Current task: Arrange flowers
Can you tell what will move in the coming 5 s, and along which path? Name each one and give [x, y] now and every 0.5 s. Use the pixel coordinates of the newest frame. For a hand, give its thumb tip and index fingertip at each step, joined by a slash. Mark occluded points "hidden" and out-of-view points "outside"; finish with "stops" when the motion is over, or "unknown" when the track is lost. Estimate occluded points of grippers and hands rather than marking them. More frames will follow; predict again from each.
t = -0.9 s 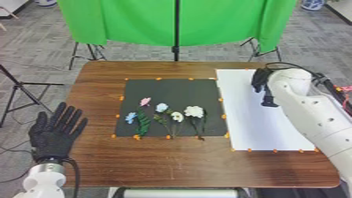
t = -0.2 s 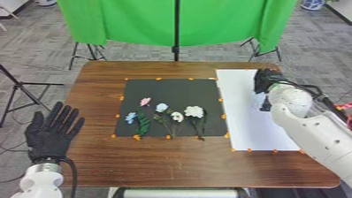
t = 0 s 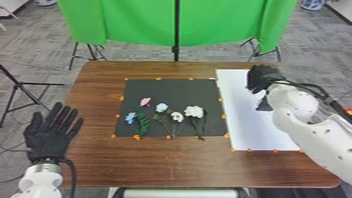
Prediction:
dusty blue flower: hidden [227, 100] [216, 118] stops
left robot hand: [37, 113]/[59, 103] [37, 114]/[58, 105] [42, 114]/[63, 105] [41, 113]/[63, 104] [41, 112]/[62, 103] [40, 100]/[57, 93] [34, 90]/[48, 85] [26, 90]/[43, 82] [24, 89]/[43, 81] [21, 87]/[42, 80] [21, 87]/[44, 80]
right robot hand: [253, 92]/[248, 87] [227, 102]/[223, 97] [217, 120]/[212, 115] [232, 86]/[224, 83] [247, 52]/[236, 50] [271, 45]/[251, 44] [284, 44]/[258, 44] [282, 43]/[254, 43] [281, 42]/[252, 43] [282, 39]/[251, 40] [283, 34]/[251, 35]

